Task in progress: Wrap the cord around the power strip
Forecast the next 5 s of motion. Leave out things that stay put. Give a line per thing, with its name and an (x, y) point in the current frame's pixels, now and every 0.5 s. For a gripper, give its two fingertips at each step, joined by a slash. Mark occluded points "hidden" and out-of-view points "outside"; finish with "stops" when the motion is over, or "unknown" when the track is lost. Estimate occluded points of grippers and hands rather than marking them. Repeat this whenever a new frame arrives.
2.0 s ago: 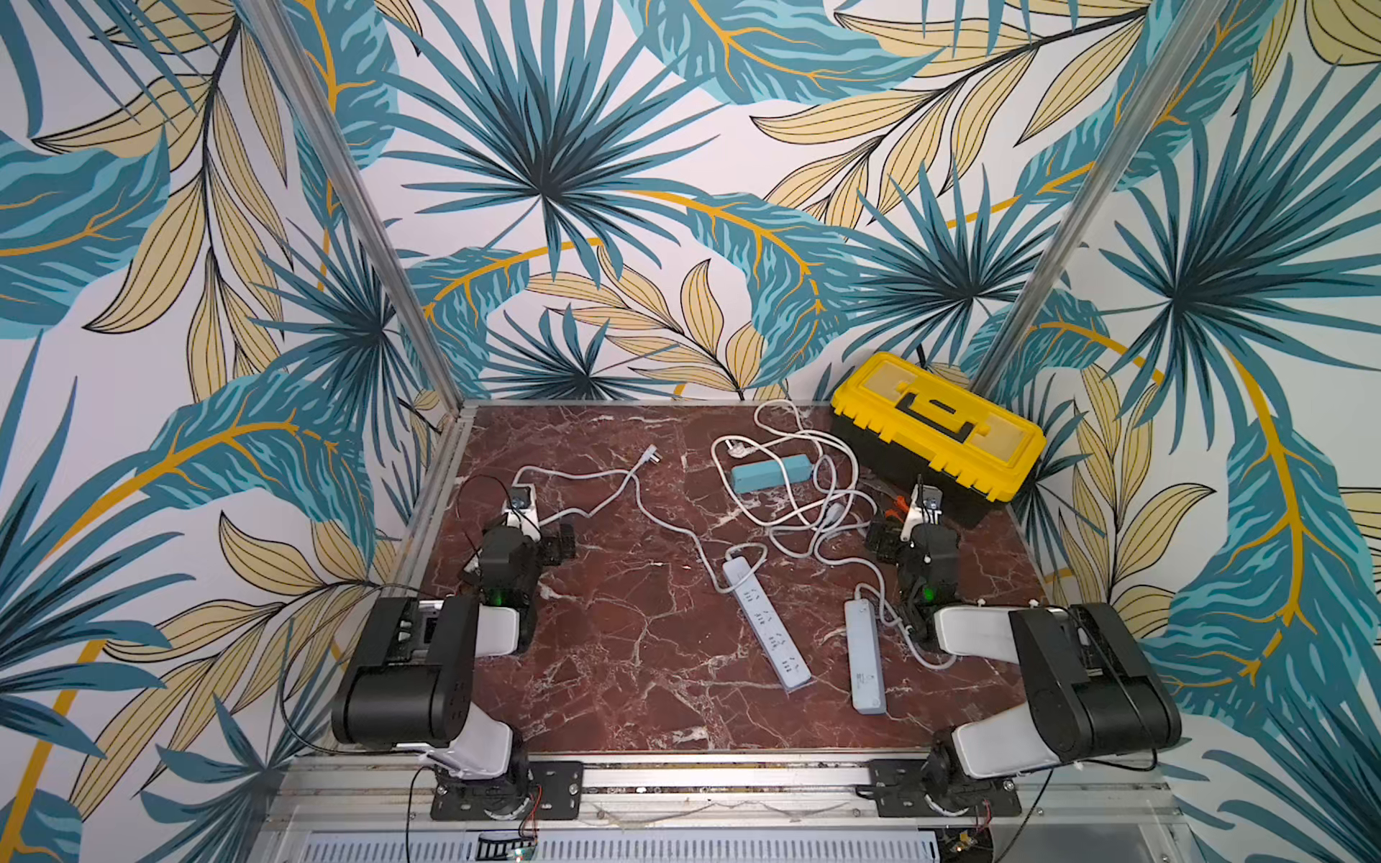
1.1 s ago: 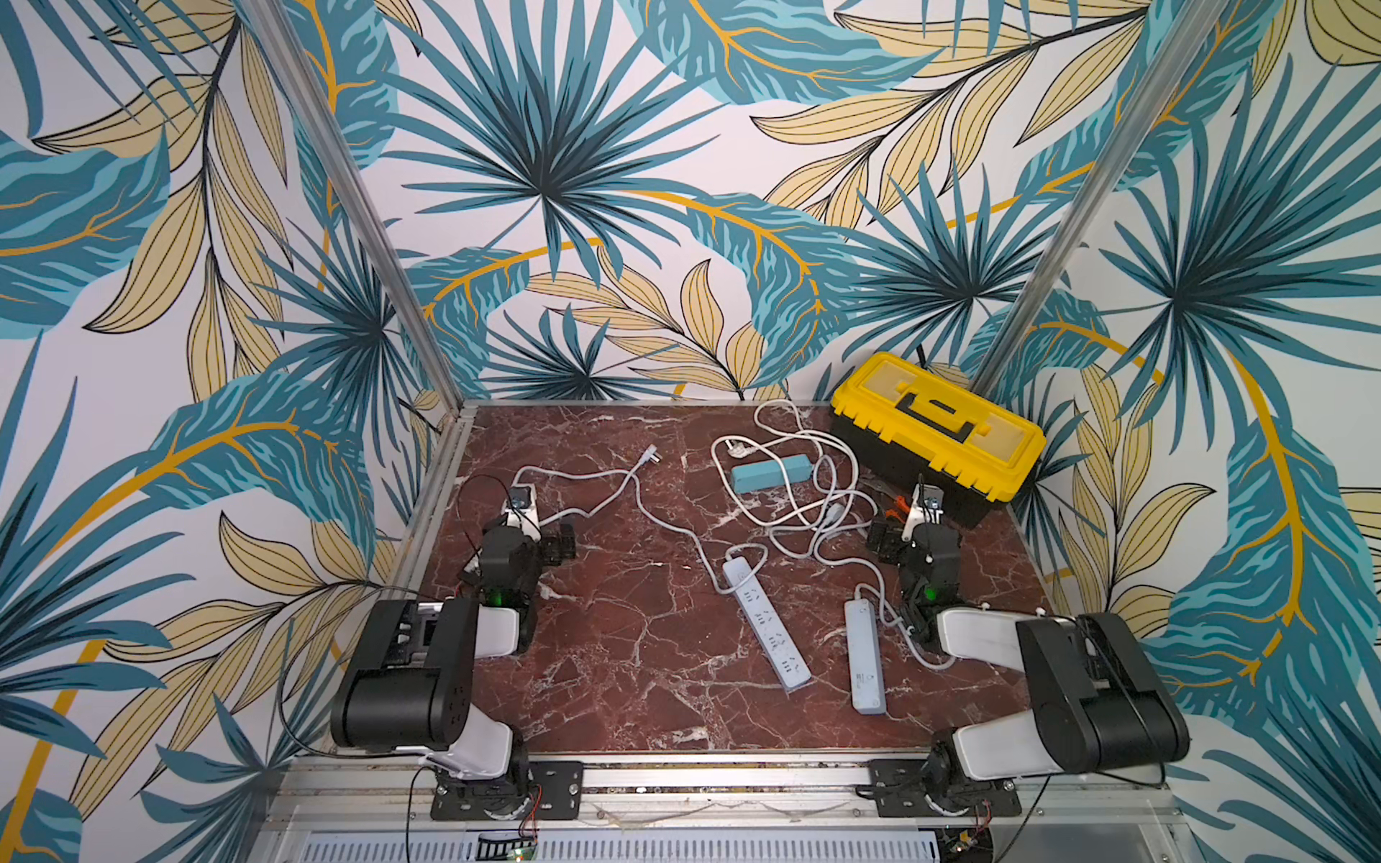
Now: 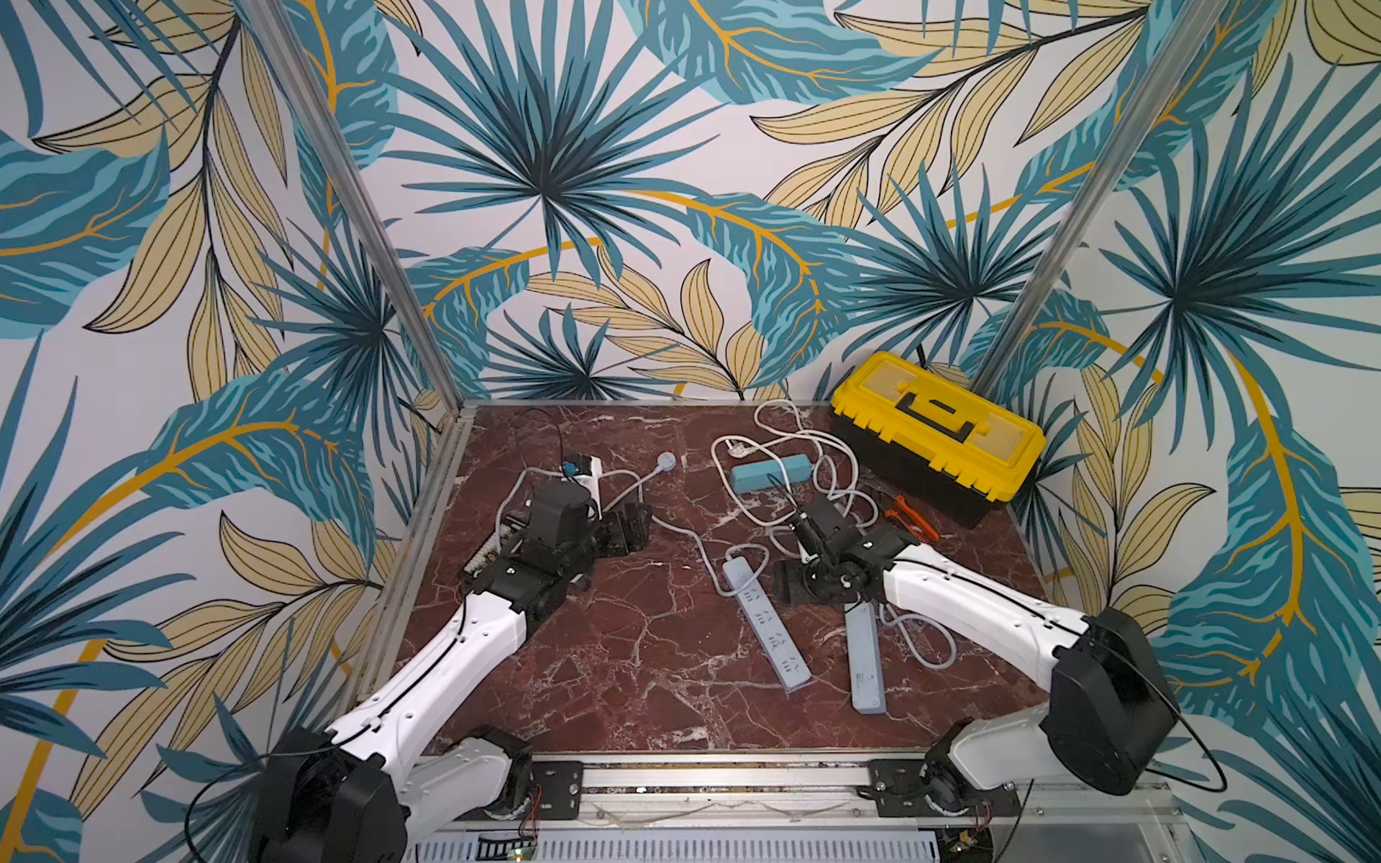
long white power strip: (766, 624) (744, 625) (723, 626) (724, 626) (725, 626) (719, 618) (708, 595) (703, 580) (703, 574) (698, 532) (738, 448)
white power cord with plug: (604, 520) (600, 520) (596, 520) (596, 520) (596, 520) (595, 520) (587, 518) (587, 513) (587, 513) (596, 510) (649, 514)
robot's left gripper: (605, 517)/(649, 510) (617, 547)/(658, 536) (635, 579)/(682, 569) (637, 616)/(685, 603) (622, 617)/(669, 602) (622, 641)/(667, 623) (649, 641)/(687, 625) (654, 612)/(691, 594) (705, 616)/(718, 613) (677, 571)/(691, 569) (731, 504)/(744, 506)
robot's right gripper: (776, 590)/(817, 586) (731, 603)/(771, 593) (707, 584)/(731, 590) (713, 556)/(747, 567) (706, 608)/(746, 607) (705, 607)/(728, 606) (695, 569)/(716, 578) (694, 553)/(713, 565) (695, 545)/(713, 557) (737, 480)/(766, 499) (728, 487)/(763, 484)

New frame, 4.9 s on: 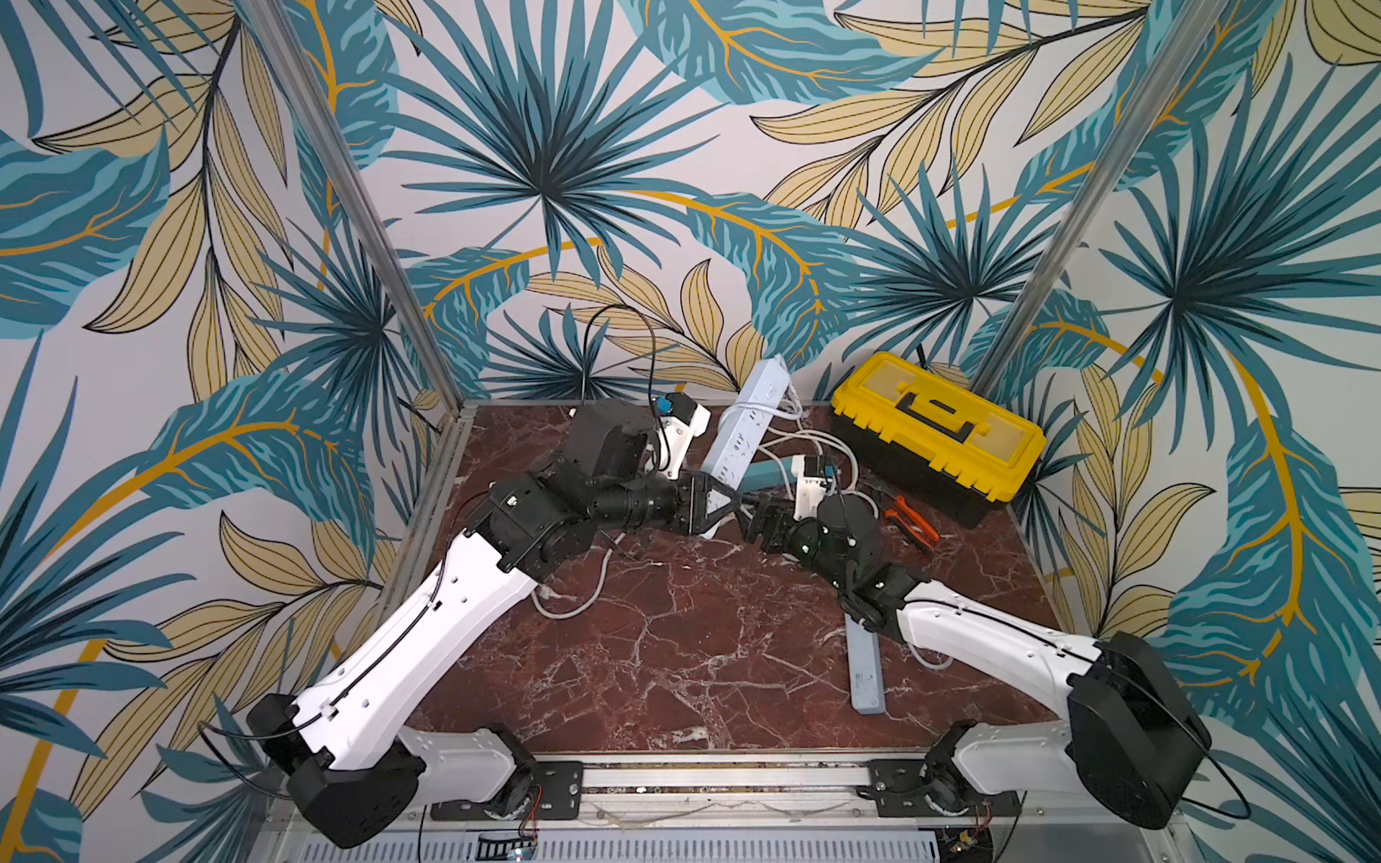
long white power strip: (736, 444) (749, 462) (710, 440) (699, 449) (723, 535) (697, 478) (671, 420) (660, 410) (681, 461) (715, 488) (724, 475)
white power cord with plug: (647, 513) (656, 518) (665, 509) (708, 557) (801, 574) (770, 576) (739, 577) (739, 586) (757, 557) (755, 534) (747, 529)
robot's left gripper: (725, 500)/(739, 501) (734, 513)/(747, 515) (699, 493)/(712, 495) (662, 487)/(675, 497) (687, 561)/(693, 577) (705, 532)/(710, 547) (677, 471)/(689, 480) (614, 437)/(627, 444) (638, 483)/(648, 494) (680, 533)/(687, 546) (687, 523)/(693, 533)
robot's right gripper: (734, 499)/(769, 499) (717, 442)/(736, 438) (748, 477)/(749, 477) (779, 504)/(781, 503) (787, 408)/(789, 405) (739, 415)/(761, 401) (730, 469)/(748, 465) (725, 495)/(744, 473) (726, 414)/(742, 384) (721, 393)/(734, 366) (738, 405)/(759, 385)

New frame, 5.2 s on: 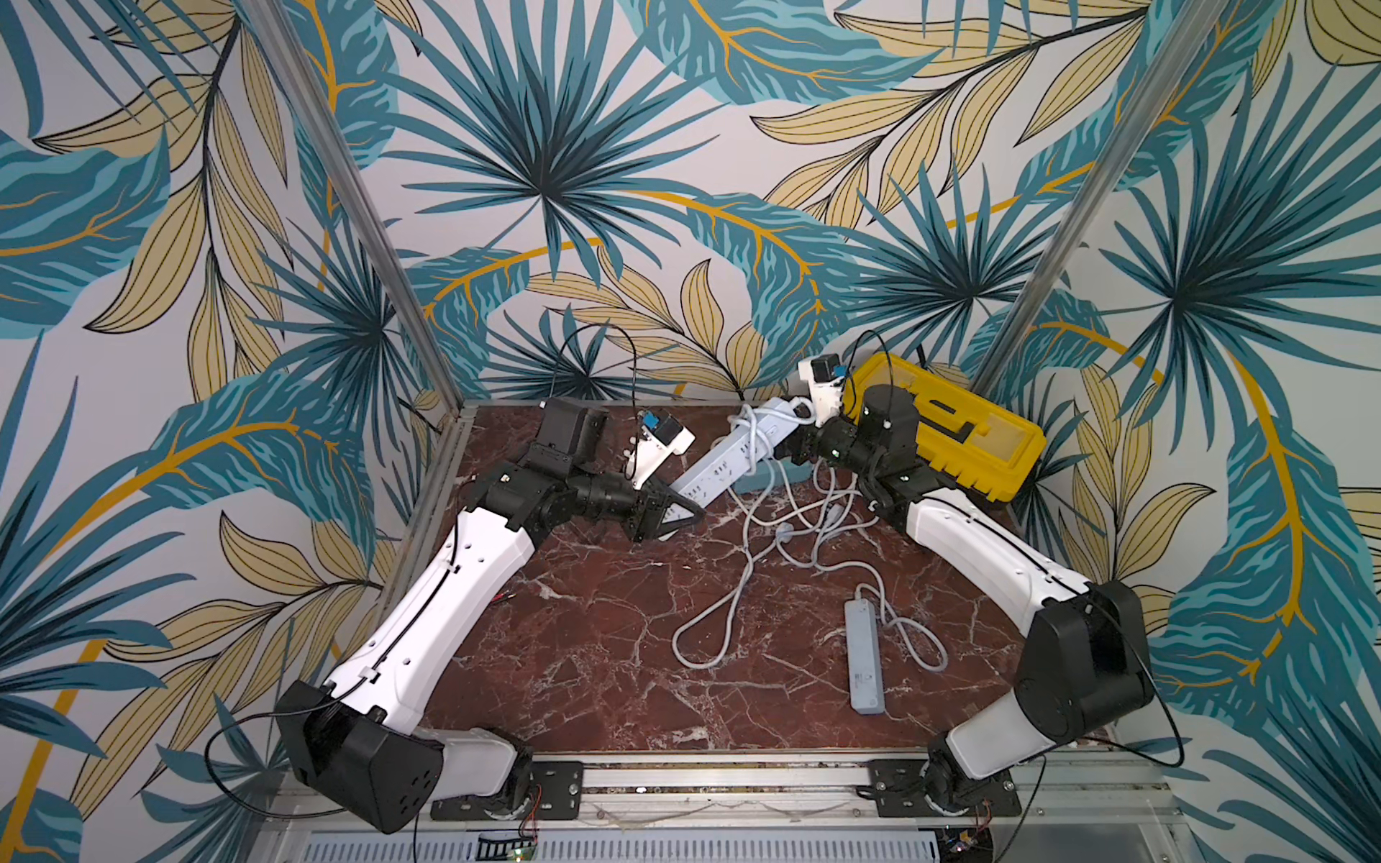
long white power strip: (721, 466) (712, 395) (726, 400) (755, 391) (713, 373) (689, 405) (703, 477) (740, 552) (762, 548) (758, 490) (750, 465)
white power cord with plug: (747, 526) (723, 449) (735, 434) (752, 431) (734, 447) (746, 476) (785, 513) (803, 535) (811, 522) (799, 490) (791, 483)
robot's left gripper: (696, 505)/(703, 514) (694, 450)/(704, 456) (711, 457)/(722, 462) (739, 446)/(750, 454) (712, 430)/(725, 435) (632, 433)/(645, 435) (667, 508)/(677, 519) (691, 575)/(696, 590) (722, 574)/(725, 590) (729, 545)/(734, 561) (701, 476)/(713, 484)
robot's right gripper: (751, 417)/(779, 400) (787, 429)/(821, 427) (801, 481)/(830, 484) (724, 447)/(762, 445) (727, 434)/(729, 433) (761, 491)/(762, 490) (773, 477)/(774, 476) (774, 450)/(775, 449) (743, 442)/(752, 425) (744, 443)/(756, 432) (738, 503)/(739, 503)

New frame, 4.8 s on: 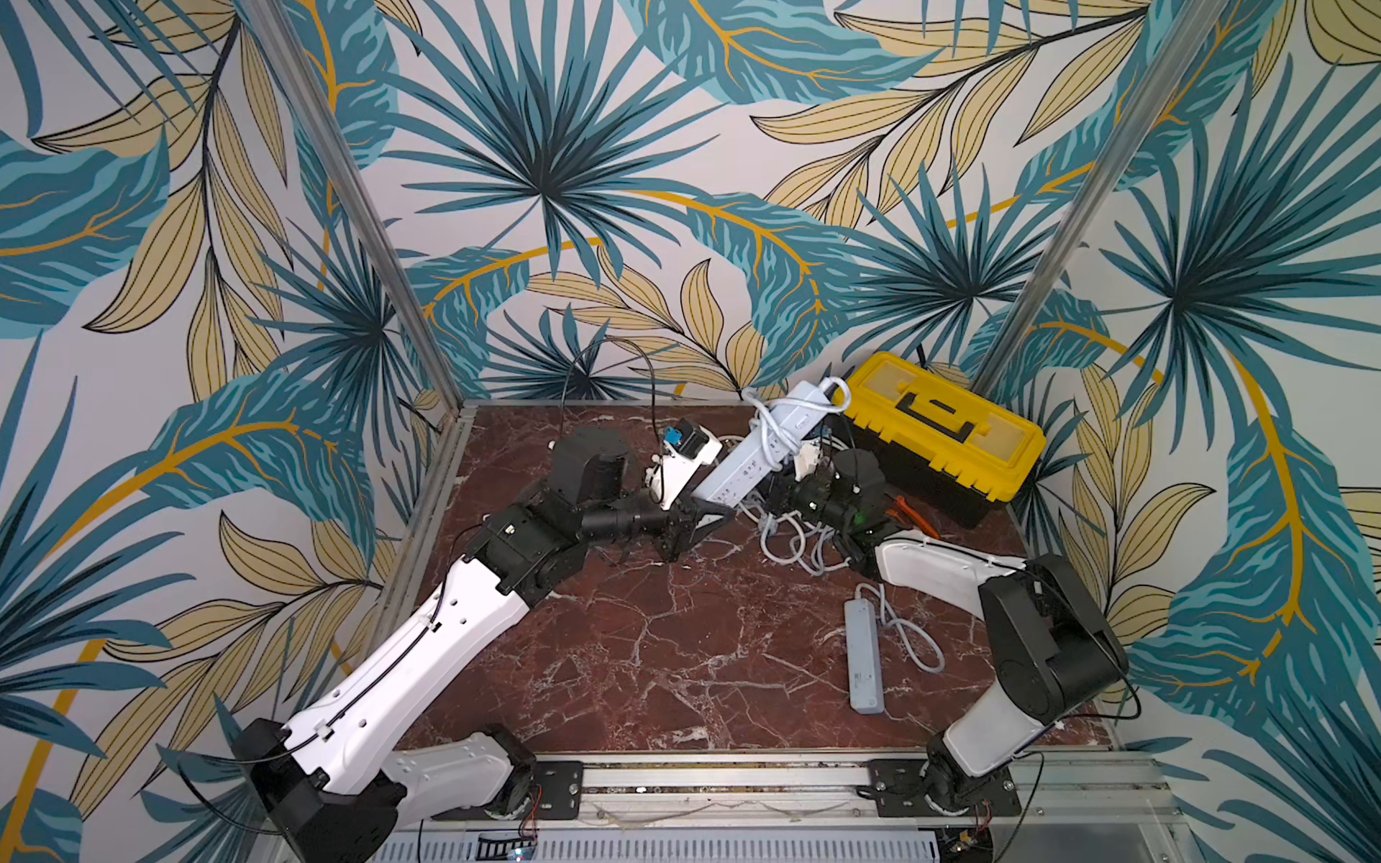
long white power strip: (755, 455) (742, 480) (729, 505) (757, 539) (768, 544) (768, 497) (767, 472) (687, 415) (621, 396) (688, 484) (747, 548)
white power cord with plug: (792, 470) (791, 503) (790, 535) (816, 537) (798, 522) (792, 488) (787, 472) (713, 434) (655, 416) (729, 484) (787, 525)
robot's left gripper: (722, 501)/(732, 513) (657, 475)/(670, 483) (691, 529)/(699, 542) (713, 572)/(719, 586) (724, 571)/(727, 586) (731, 527)/(738, 539) (731, 513)/(740, 524) (676, 456)/(688, 461) (589, 439)/(604, 443) (643, 512)/(653, 521) (716, 593)/(720, 607)
robot's right gripper: (744, 466)/(747, 465) (758, 526)/(759, 525) (779, 494)/(779, 493) (766, 450)/(766, 449) (758, 442)/(776, 423) (751, 478)/(773, 467) (699, 497)/(724, 484) (702, 509)/(703, 509) (726, 526)/(727, 524) (745, 455)/(746, 452) (743, 438)/(744, 436)

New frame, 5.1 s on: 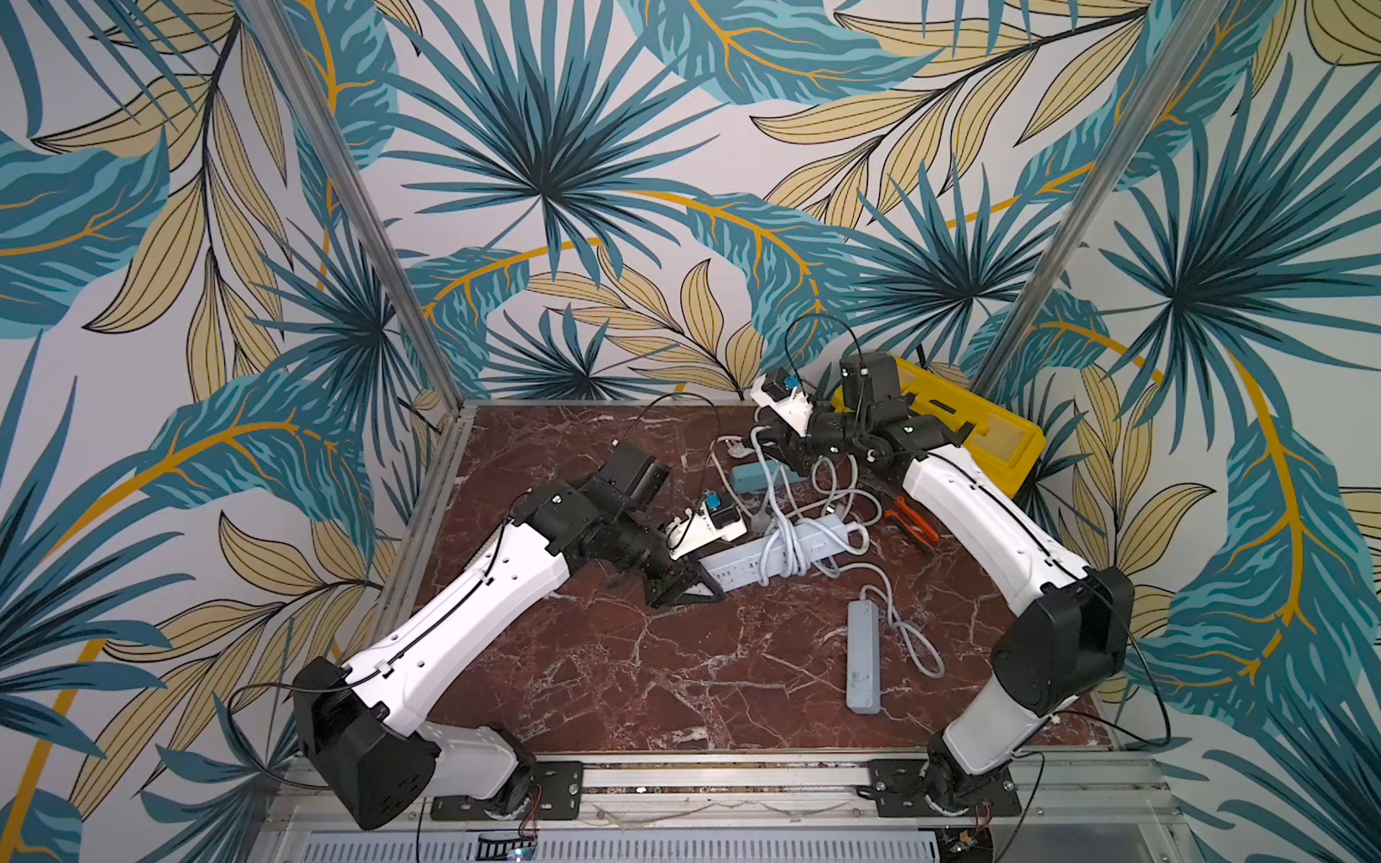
long white power strip: (757, 559) (775, 535) (764, 485) (719, 456) (701, 495) (726, 541) (734, 554) (735, 535) (713, 517) (688, 518) (688, 522)
white power cord with plug: (796, 531) (809, 516) (791, 474) (740, 453) (720, 484) (745, 522) (755, 532) (754, 514) (727, 494) (699, 492) (697, 496)
robot's left gripper: (720, 586)/(724, 600) (738, 567)/(741, 582) (734, 528)/(740, 541) (683, 472)/(695, 479) (670, 552)/(681, 560) (699, 586)/(708, 594) (696, 582)/(704, 590) (706, 578)/(712, 585) (702, 543)/(710, 549) (676, 556)/(686, 557) (681, 564)/(691, 564)
robot's right gripper: (744, 440)/(747, 432) (736, 465)/(747, 453) (744, 469)/(754, 461) (710, 516)/(711, 515) (764, 522)/(765, 521) (749, 480)/(754, 456) (741, 523)/(745, 494) (760, 497)/(786, 462) (785, 471)/(830, 465) (797, 486)/(841, 501) (701, 499)/(741, 522)

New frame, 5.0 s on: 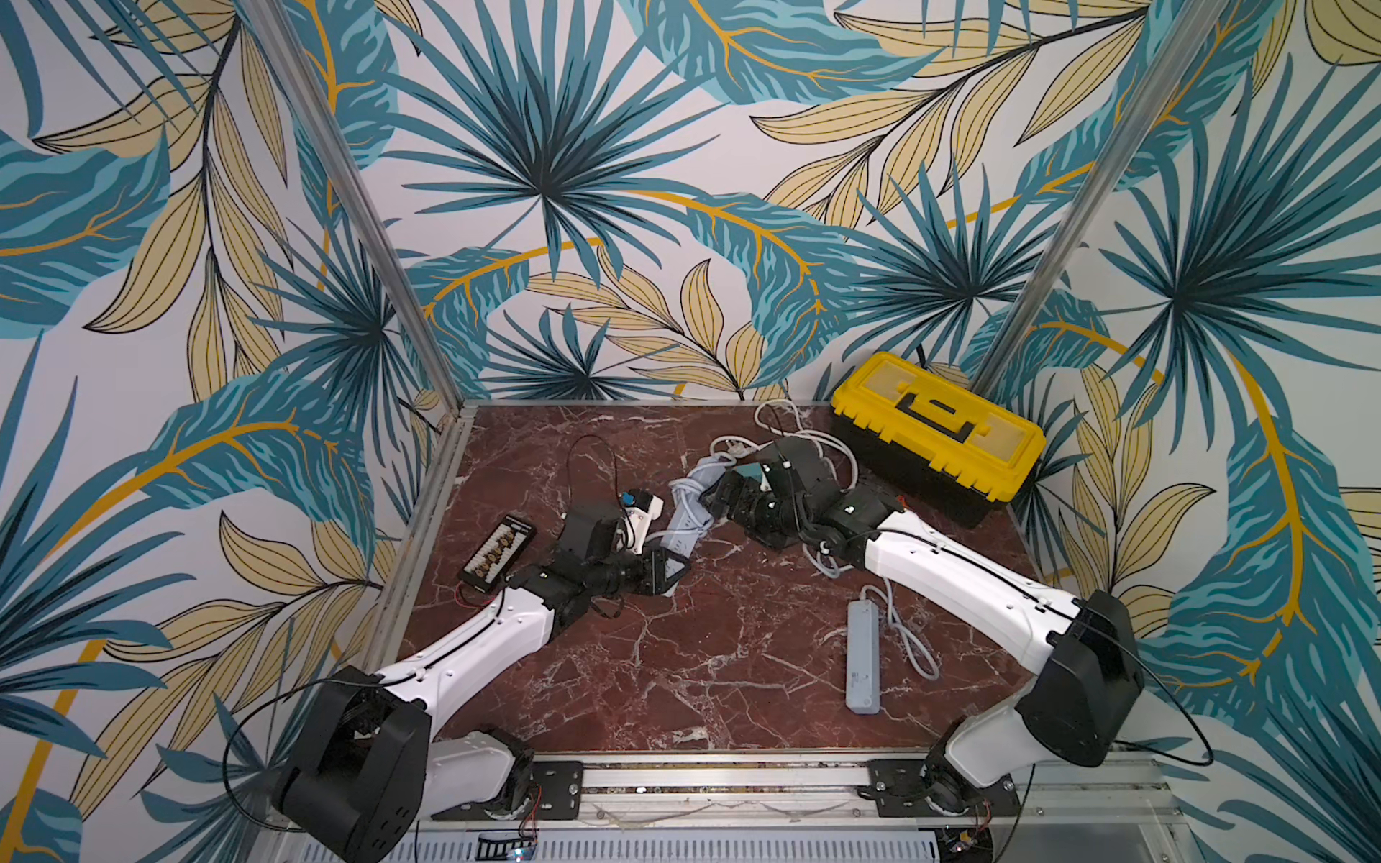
long white power strip: (688, 522) (688, 520) (680, 524) (697, 520) (628, 579) (601, 594) (585, 597) (579, 607) stops
white power cord with plug: (697, 496) (695, 494) (684, 496) (699, 494) (629, 551) (599, 566) (568, 575) (555, 596) (556, 603) (557, 611) (553, 616)
robot's left gripper: (681, 564)/(691, 564) (683, 561)/(693, 561) (670, 565)/(687, 565) (633, 552)/(659, 553) (578, 536)/(610, 539) (574, 543)/(606, 548) (577, 545)/(609, 550) (580, 540)/(610, 546) (590, 542)/(624, 552) (567, 521)/(622, 537) (611, 511)/(655, 524)
robot's right gripper: (701, 499)/(741, 522) (672, 514)/(707, 536) (659, 519)/(682, 531) (683, 519)/(710, 524) (613, 583)/(641, 584) (584, 599)/(619, 598) (575, 600)/(621, 595) (565, 599)/(612, 593) (571, 611)/(621, 603) (578, 608)/(628, 600) (756, 580)/(807, 580)

